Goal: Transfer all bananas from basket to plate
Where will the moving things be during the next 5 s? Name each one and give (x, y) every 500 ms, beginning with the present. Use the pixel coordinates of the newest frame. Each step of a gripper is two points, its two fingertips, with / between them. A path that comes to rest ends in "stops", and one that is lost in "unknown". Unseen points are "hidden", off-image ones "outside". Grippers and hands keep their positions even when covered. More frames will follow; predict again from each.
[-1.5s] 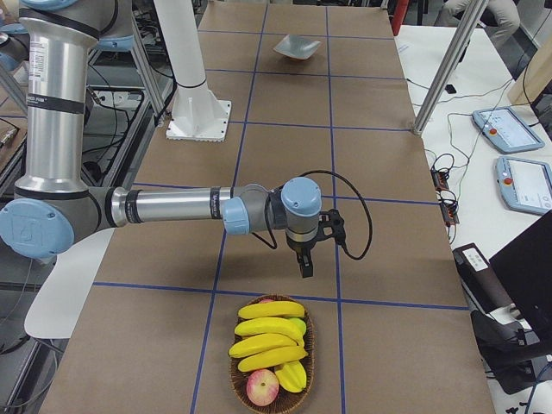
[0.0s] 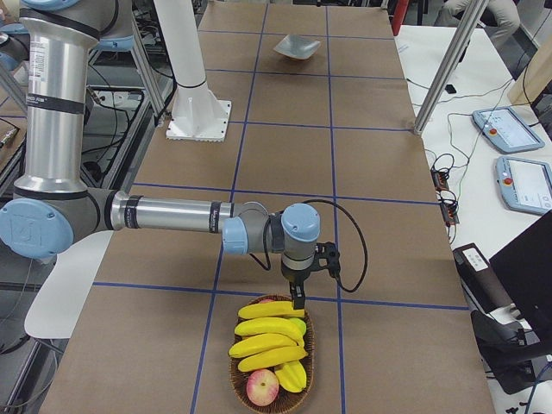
short yellow banana: (272, 310) (271, 310) (271, 310) (271, 310) (274, 301) (276, 293) (285, 268) (299, 225) (313, 183) (309, 155) (305, 127)
robot's left gripper: outside/(316, 6) outside/(316, 6) outside/(316, 6) outside/(316, 6) outside/(316, 6) outside/(316, 6) outside/(318, 5) (326, 6)/(323, 11) (327, 26)/(325, 29) (321, 50)/(320, 52) (315, 65)/(310, 65)
robot's right gripper: (291, 275)/(296, 304) (290, 284)/(293, 313) (288, 292)/(291, 316) (286, 297)/(290, 318) (294, 298)/(297, 309) (297, 292)/(299, 304) (302, 264)/(304, 276) (316, 225)/(316, 236) (325, 179)/(324, 189) (324, 137)/(323, 146) (312, 112)/(311, 120)

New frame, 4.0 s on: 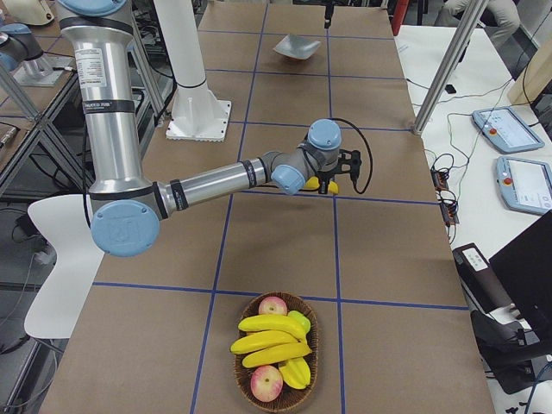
short yellow banana: (313, 184) (309, 156) (305, 128) (302, 105) (304, 97) (306, 89) (306, 85) (306, 82) (306, 81) (305, 79) (304, 72)
robot's left gripper: (327, 26)/(325, 28) (322, 50)/(320, 51) (315, 65)/(310, 65) (310, 73)/(302, 70) (308, 74)/(298, 71) (305, 78)/(296, 75) (303, 80)/(294, 76) (301, 81)/(293, 78) stops
robot's right gripper: (325, 180)/(324, 190) (324, 138)/(323, 147) (312, 112)/(311, 120) (311, 101)/(310, 109) (313, 90)/(312, 99) (315, 84)/(313, 92) (315, 81)/(313, 89) (315, 78)/(314, 87) (315, 76)/(313, 85) (315, 75)/(313, 83) (315, 73)/(311, 92)

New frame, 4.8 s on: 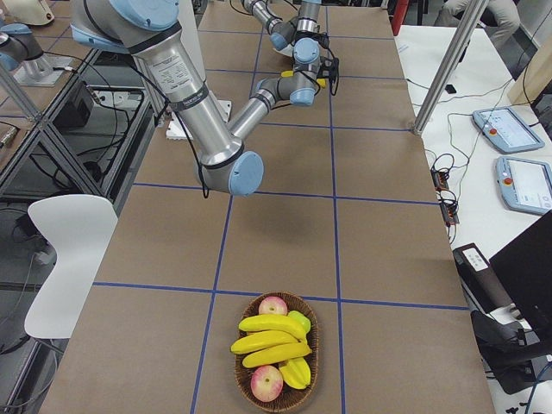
short yellow banana: (304, 78) (306, 63) (308, 50) (306, 44) (304, 38) (303, 35) (301, 36) (300, 38) (298, 41) (297, 46) (297, 48)
robot's left gripper: (297, 83)/(294, 81) (297, 78)/(295, 76) (302, 54)/(301, 53) (301, 41)/(300, 41) (300, 39)/(299, 41) (298, 37)/(298, 40) (296, 39)/(296, 43) (294, 41)/(293, 45) stops
robot's right gripper: (315, 74)/(313, 87) (313, 77)/(309, 99) (314, 90)/(310, 112) (317, 99)/(312, 120) (319, 101)/(315, 123) (322, 101)/(317, 122) (323, 102)/(318, 123) stops

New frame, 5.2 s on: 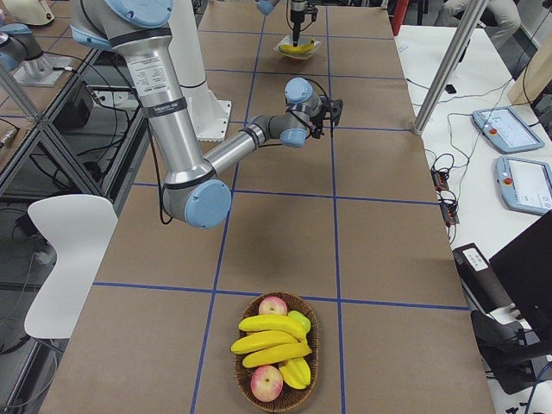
long curved yellow banana: (274, 324) (274, 324) (275, 324) (275, 323) (275, 323) (275, 323) (276, 322) (277, 320) (280, 316) (285, 296) (293, 230)
robot's right gripper: (327, 112)/(322, 133) (330, 159)/(327, 183) (311, 226)/(311, 253) (299, 275)/(301, 302) (294, 293)/(288, 319) (291, 300)/(282, 325) (286, 306)/(279, 329) (281, 317)/(278, 328) (285, 309)/(283, 320) (290, 297)/(289, 308) (303, 231)/(304, 241)

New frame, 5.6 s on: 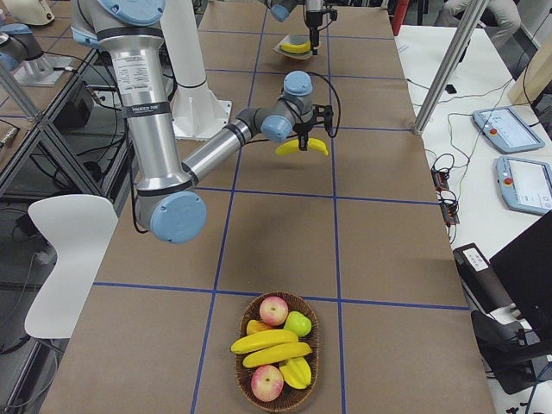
long curved yellow banana: (302, 145) (298, 111) (302, 99) (302, 94) (301, 90) (299, 86) (298, 84) (298, 83) (302, 78) (307, 72) (314, 59)
robot's left gripper: (311, 51)/(313, 56) (304, 67)/(302, 68) (297, 73)/(292, 72) (289, 79)/(283, 75) (287, 84)/(279, 79) (287, 86)/(279, 80) (288, 87)/(280, 82) (287, 88)/(281, 84) (286, 87)/(283, 85) (296, 81)/(295, 80) (307, 64)/(307, 64)
robot's right gripper: (304, 140)/(304, 148) (300, 106)/(299, 114) (305, 94)/(304, 102) (306, 88)/(305, 97) (304, 83)/(303, 91) (300, 80)/(299, 89) (299, 78)/(298, 87) (298, 76)/(297, 85) (297, 70)/(296, 89) (301, 85)/(299, 107) (308, 103)/(305, 125)

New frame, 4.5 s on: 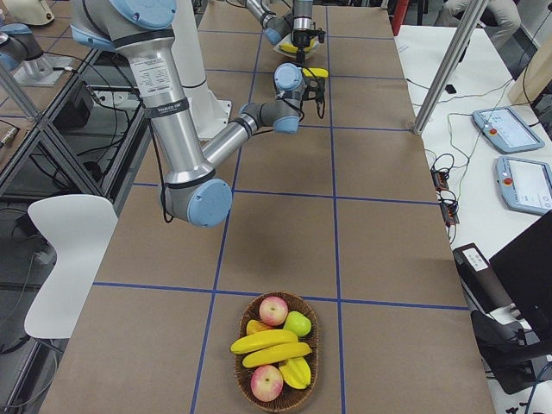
long curved yellow banana: (307, 72) (315, 58) (322, 46) (313, 44) (305, 43) (301, 44) (300, 44) (298, 46) stops
robot's left gripper: (298, 79)/(297, 78) (308, 63)/(308, 63) (315, 49)/(315, 51) (306, 40)/(305, 44) (297, 43)/(295, 48) (293, 43)/(291, 48) (291, 44)/(289, 48) (292, 42)/(288, 51) (293, 42)/(288, 52) (295, 44)/(290, 54) (296, 45)/(291, 56)
robot's right gripper: (302, 86)/(300, 109) (309, 104)/(305, 126) (312, 114)/(308, 136) (311, 120)/(307, 141) (311, 122)/(307, 142) (311, 121)/(306, 142) (311, 120)/(306, 141) (311, 121)/(306, 142) (313, 125)/(309, 146) (327, 174)/(324, 198) (308, 251)/(308, 279)

